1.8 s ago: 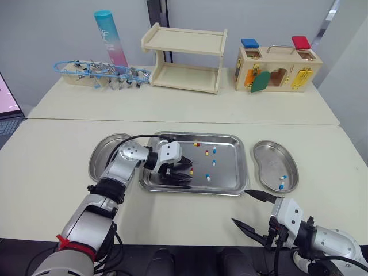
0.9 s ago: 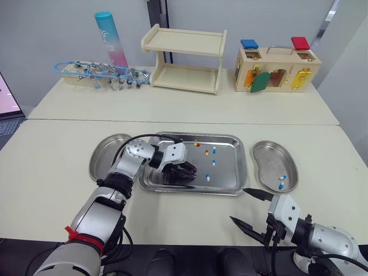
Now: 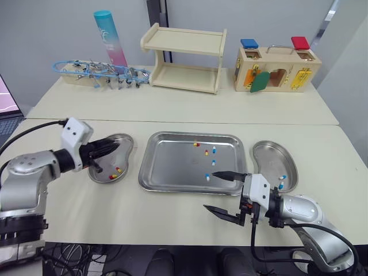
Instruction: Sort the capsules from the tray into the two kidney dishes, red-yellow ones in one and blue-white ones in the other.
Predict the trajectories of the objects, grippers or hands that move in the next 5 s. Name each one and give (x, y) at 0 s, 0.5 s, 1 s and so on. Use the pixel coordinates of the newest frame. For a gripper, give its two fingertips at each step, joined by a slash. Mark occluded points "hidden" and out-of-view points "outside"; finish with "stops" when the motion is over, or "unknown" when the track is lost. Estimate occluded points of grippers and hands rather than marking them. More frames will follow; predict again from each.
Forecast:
red-yellow capsule: hidden (107, 163) (103, 162) (99, 162) (97, 162) (97, 162) (99, 160) hidden hidden (97, 161) (98, 160)
left gripper: (117, 140)/(120, 144) (98, 144)/(112, 150) (72, 166)/(91, 171) (45, 188)/(71, 192) (31, 201)/(60, 205) (36, 199)/(64, 205) (51, 186)/(76, 196) (116, 159)/(130, 171) (180, 136)/(183, 149) (191, 140)/(193, 153) (196, 140)/(199, 152)
right gripper: (212, 174)/(203, 205) (209, 172)/(201, 202) (249, 176)/(239, 204) (289, 180)/(277, 205) (311, 182)/(299, 206) (300, 181)/(291, 208) (256, 183)/(243, 207) (242, 180)/(226, 203) (237, 178)/(220, 200) (235, 179)/(217, 200) (235, 181)/(216, 201)

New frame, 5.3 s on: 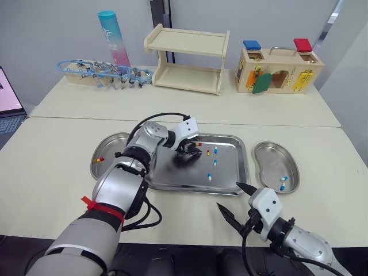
red-yellow capsule: (100, 159) (98, 160) hidden (90, 164) hidden hidden hidden hidden (98, 161) stops
red-yellow capsule: (198, 144) hidden hidden hidden hidden (121, 159) (122, 159) stops
blue-white capsule: (285, 179) (283, 178) (283, 178) (277, 175) (279, 176) (281, 177) stops
left gripper: (199, 140)/(202, 152) (201, 144)/(202, 148) (197, 127)/(198, 130) (140, 125)/(141, 128) (116, 134)/(126, 138) (91, 143)/(111, 148) (82, 155)/(104, 164) (82, 169)/(102, 183) (82, 183)/(100, 202) (98, 192)/(112, 216) (111, 192)/(123, 218)
right gripper: (236, 183)/(216, 202) (239, 183)/(218, 201) (236, 178)/(216, 197) (230, 178)/(213, 203) (223, 179)/(210, 206) (217, 179)/(207, 209) (236, 181)/(227, 210) (272, 183)/(264, 211) (309, 186)/(301, 211) (324, 184)/(316, 210) (324, 180)/(316, 206)

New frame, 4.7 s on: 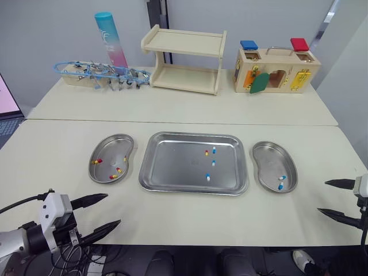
blue-white capsule: (208, 177) (208, 177) (208, 177) (208, 177) (208, 177) (206, 176) (232, 174) (265, 172) (281, 171) (271, 171) (271, 171)
left gripper: (108, 195)/(121, 220) (112, 190)/(124, 216) (120, 190)/(130, 218) (133, 187)/(142, 217) (139, 184)/(148, 214) (142, 183)/(151, 214) (153, 184)/(162, 216) (167, 185)/(174, 218) (169, 183)/(178, 215) (141, 181)/(155, 204) (55, 189)/(81, 195)
right gripper: (324, 182)/(317, 208) (324, 179)/(316, 205) (287, 160)/(283, 191) (219, 166)/(214, 183) (210, 170)/(205, 182) (207, 173)/(205, 179) (233, 172)/(231, 177) (266, 170)/(264, 175) (285, 165)/(281, 177) (286, 162)/(274, 186) (294, 178)/(278, 200)

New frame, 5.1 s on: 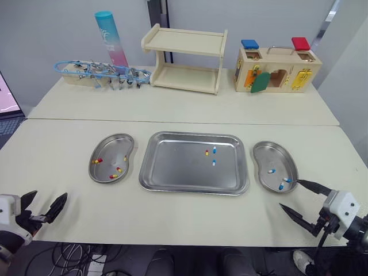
red-yellow capsule: (206, 152) (206, 152) (208, 152) (206, 152) (206, 152) (206, 152) (207, 152) (202, 150) (172, 140) (141, 145) (109, 159)
left gripper: (37, 191)/(67, 193) (26, 205)/(57, 204) (58, 174)/(84, 184) (159, 142)/(171, 159) (193, 145)/(197, 157) (201, 146)/(206, 158) (208, 147)/(213, 158) (204, 148)/(206, 154) (172, 137)/(174, 142) (137, 136)/(142, 141) (98, 143)/(111, 148)
right gripper: (296, 181)/(279, 203) (314, 178)/(297, 198) (275, 181)/(262, 206) (242, 175)/(227, 198) (236, 176)/(220, 198) (239, 179)/(221, 200) (240, 182)/(221, 202) (239, 181)/(220, 202) (230, 178)/(214, 203) (220, 176)/(209, 203) (209, 173)/(202, 202)

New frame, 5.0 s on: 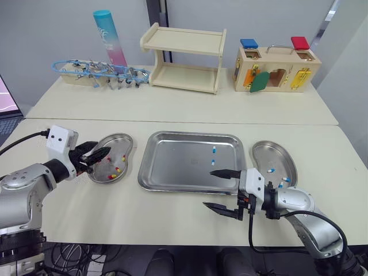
red-yellow capsule: (109, 159) (100, 160) (103, 159) (101, 161) (98, 163) (99, 163) (100, 161) stops
left gripper: (98, 143)/(111, 148) (89, 137)/(105, 143) (30, 187)/(59, 195) (35, 192)/(62, 201) (40, 195)/(66, 206) (57, 194)/(80, 207) (92, 190)/(111, 209) (128, 186)/(143, 211) (143, 185)/(156, 214) (145, 187)/(157, 216) (150, 189)/(161, 220)
right gripper: (209, 173)/(202, 202) (210, 172)/(204, 202) (289, 164)/(282, 191) (307, 168)/(300, 194) (321, 170)/(313, 195) (313, 166)/(306, 189) (275, 161)/(266, 179) (237, 156)/(227, 169) (220, 156)/(211, 164) (217, 159)/(211, 164) (221, 157)/(219, 160)

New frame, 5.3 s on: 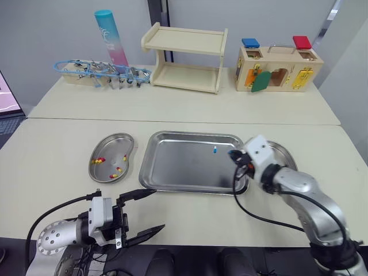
blue-white capsule: (232, 154) hidden (267, 172) (269, 174) (267, 173) (267, 173) (269, 174) (268, 173) (269, 174) hidden (268, 173)
left gripper: (157, 190)/(165, 225) (169, 186)/(174, 221) (167, 188)/(172, 224) (135, 167)/(146, 192) (43, 181)/(69, 188) (36, 194)/(63, 201) (93, 186)/(111, 203) (152, 189)/(164, 216) (150, 191)/(163, 218) (153, 190)/(165, 217) (154, 190)/(166, 217)
right gripper: (231, 151)/(229, 154) (274, 164)/(272, 167) (291, 155)/(268, 164) (308, 154)/(287, 174) (335, 171)/(318, 190) (332, 173)/(318, 193) (331, 174)/(317, 194) (325, 167)/(311, 188) (251, 145)/(238, 165) (223, 144)/(212, 153) (216, 145)/(209, 151)

